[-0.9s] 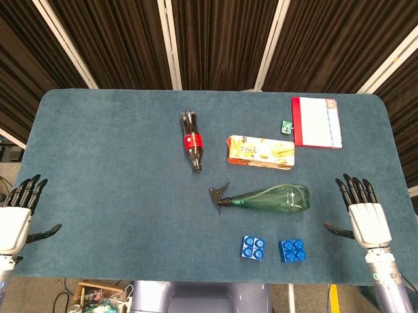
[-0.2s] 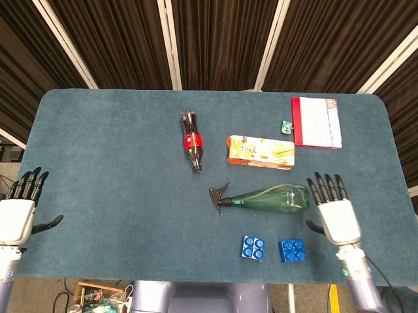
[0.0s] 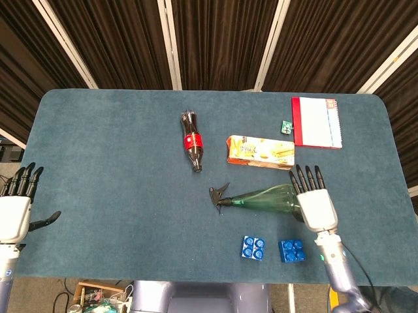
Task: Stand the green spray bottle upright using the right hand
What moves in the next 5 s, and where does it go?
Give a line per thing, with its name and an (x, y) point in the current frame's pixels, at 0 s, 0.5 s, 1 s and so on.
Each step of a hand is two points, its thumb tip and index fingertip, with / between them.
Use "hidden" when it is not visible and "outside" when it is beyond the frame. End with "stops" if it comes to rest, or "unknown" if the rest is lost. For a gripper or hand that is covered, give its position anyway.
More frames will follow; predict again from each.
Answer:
green spray bottle: (269, 198) (265, 193) (264, 191) (264, 191) (256, 190) (247, 188) (257, 185) (259, 184) (265, 183) (270, 185) (271, 191)
left robot hand: (61, 212)/(43, 167) (58, 207)/(42, 162) (58, 204)/(42, 160) (59, 204)/(43, 159) (58, 203)/(42, 159) (58, 202)/(42, 159) (57, 201)/(41, 157) (57, 200)/(40, 157) (58, 201)/(43, 158) stops
right robot hand: (293, 212)/(290, 171) (274, 204)/(268, 173) (261, 200)/(255, 170) (257, 199)/(250, 165) (249, 201)/(244, 163) (239, 201)/(241, 158) (245, 195)/(255, 149) (248, 194)/(259, 152) (255, 192)/(267, 154) (262, 192)/(275, 158) (263, 198)/(276, 162)

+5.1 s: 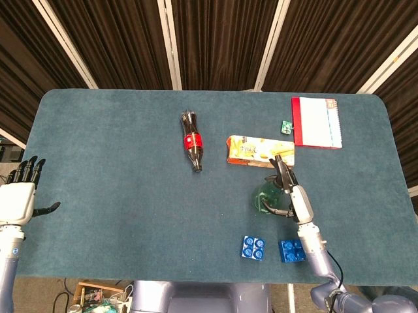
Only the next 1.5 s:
right robot hand: (263, 200)/(276, 163) (260, 209)/(278, 166) (271, 209)/(287, 160) (309, 200)/(322, 156)

